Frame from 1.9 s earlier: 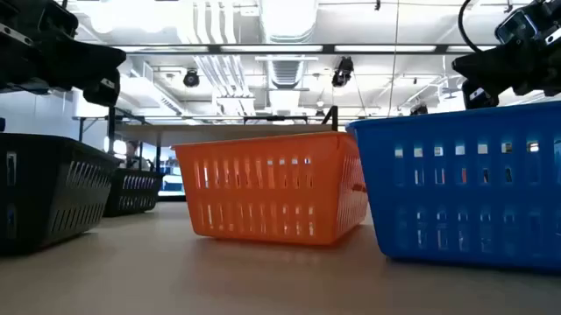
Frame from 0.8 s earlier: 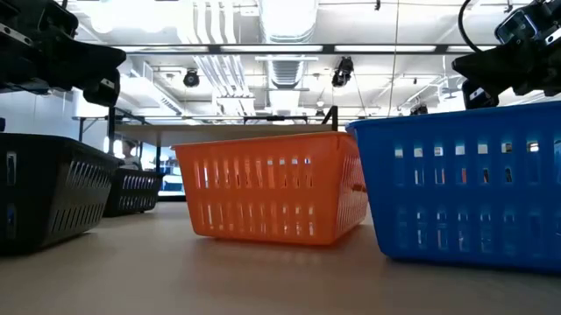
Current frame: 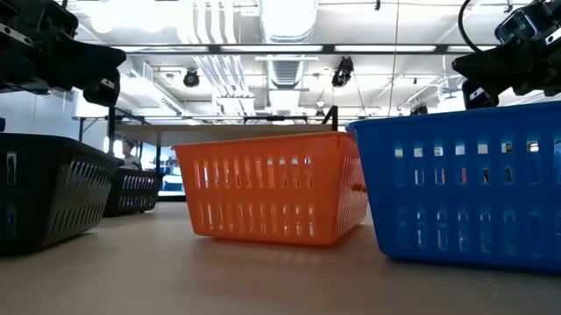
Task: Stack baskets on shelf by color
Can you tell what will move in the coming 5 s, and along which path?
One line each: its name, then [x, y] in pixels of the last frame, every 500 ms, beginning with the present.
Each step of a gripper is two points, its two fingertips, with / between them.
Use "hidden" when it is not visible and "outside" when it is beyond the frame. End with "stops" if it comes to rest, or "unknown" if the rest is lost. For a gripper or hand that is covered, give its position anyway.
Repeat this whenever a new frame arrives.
orange plastic basket: [271, 187] [271, 187] [271, 187] [271, 187] [271, 187] [271, 187] [271, 187] [277, 172] [277, 91] [281, 62] [292, 103]
robot's left gripper: [124, 68]/[124, 68] [124, 68]/[124, 68] [124, 68]/[124, 68] outside outside [287, 30]/[284, 25] [263, 102]/[220, 76] [267, 176]/[249, 177] [270, 129]/[269, 129] [269, 46]/[269, 46] [285, 103]/[285, 103]

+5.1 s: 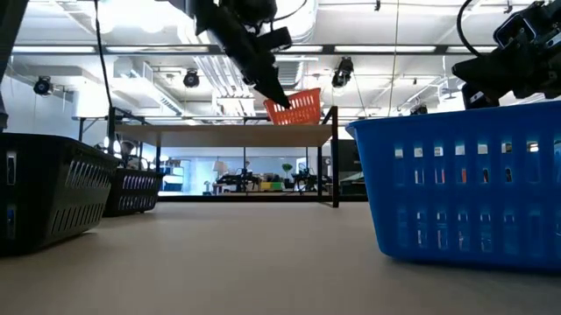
black plastic basket: [124, 192] [124, 192] [124, 192] [124, 192] [124, 192] [124, 192] [124, 192] [124, 192] [124, 192] [129, 184] [133, 175]
robot's left gripper: [287, 107]/[287, 107] [290, 109]/[291, 110] [276, 59]/[279, 58] [255, 111]/[261, 113] [270, 96]/[277, 97] [263, 71]/[270, 70] [255, 32]/[260, 30] [180, 85]/[190, 80] [133, 131]/[158, 132] [120, 176]/[143, 182] [143, 189]/[144, 189]

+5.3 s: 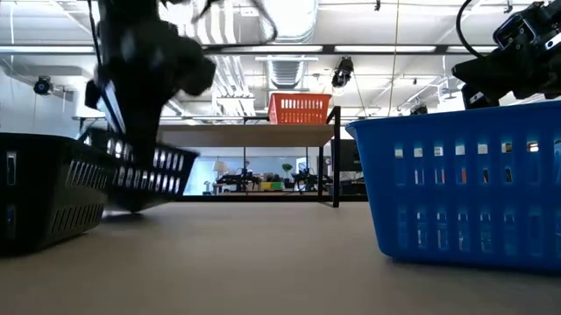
black plastic basket: [136, 171] [173, 120] [210, 69] [229, 100] [238, 107] stops
robot's left gripper: [143, 164]/[143, 164] [186, 21]/[186, 21] [204, 63]/[204, 63] [228, 99]/[228, 99] [231, 105]/[231, 105] [236, 104]/[235, 104] [231, 87]/[230, 87] [163, 61]/[155, 56] [10, 120]/[26, 123] outside/[3, 181] [4, 185]/[5, 185]

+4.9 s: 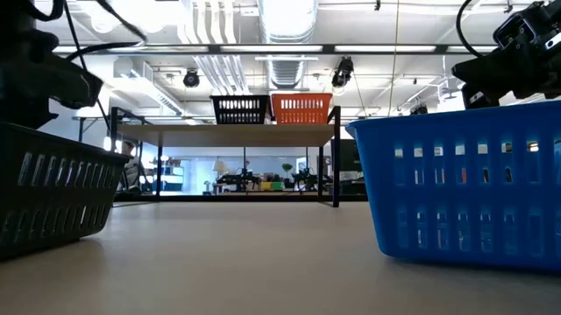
blue plastic basket: hidden hidden [109, 55] [162, 74] [175, 103] [175, 107] stops
black plastic basket: [42, 190] [27, 186] [16, 184] stops
robot's left gripper: outside outside [130, 32]/[130, 32] [157, 70]/[157, 70] [167, 101]/[167, 101] [169, 108]/[169, 108] [181, 95]/[174, 96] [201, 85]/[200, 82] [287, 46]/[289, 33] [322, 68]/[329, 56] [364, 60]/[375, 53]

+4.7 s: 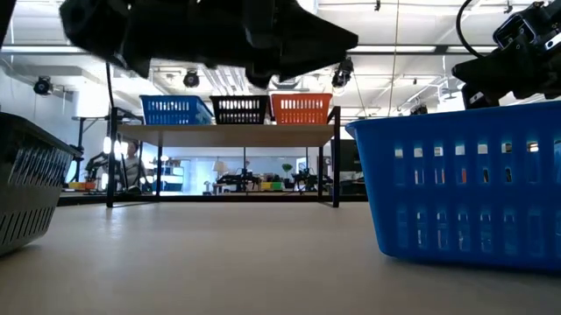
black plastic basket: [16, 184] [16, 184] [16, 184] [16, 184] [16, 184] [16, 184] [51, 177] [86, 171] [98, 192] [147, 192] [151, 192]
robot's left gripper: [345, 56]/[355, 45] [365, 64]/[376, 58] [341, 107]/[348, 105] [244, 128]/[244, 127] [195, 101]/[169, 107] [116, 65]/[49, 48] [101, 148]/[49, 151] [152, 180]/[148, 181] [175, 161]/[173, 161] [185, 166]/[185, 167] [192, 122]/[189, 124]
robot's right gripper: [457, 98]/[457, 98] [457, 98]/[457, 98] [457, 98]/[457, 98] [457, 87]/[457, 87] [457, 87]/[457, 87] [457, 82]/[457, 82] [458, 95]/[458, 95] [458, 98]/[458, 98] [458, 101]/[458, 101] stops

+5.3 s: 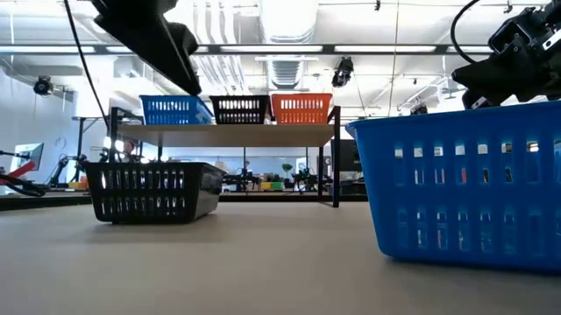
black plastic basket: [153, 192] [153, 192] [165, 171] [204, 89] [234, 52] [243, 88] [241, 96] [240, 101] [240, 104] stops
robot's left gripper: [198, 94]/[188, 85] [172, 175]/[164, 177] [153, 187]/[153, 187] [205, 59]/[205, 59] [237, 65]/[237, 65] [245, 83]/[245, 83] [244, 80]/[244, 81] [245, 81]/[244, 81] [246, 97]/[246, 98] [242, 101]/[242, 102] [237, 100]/[237, 100]

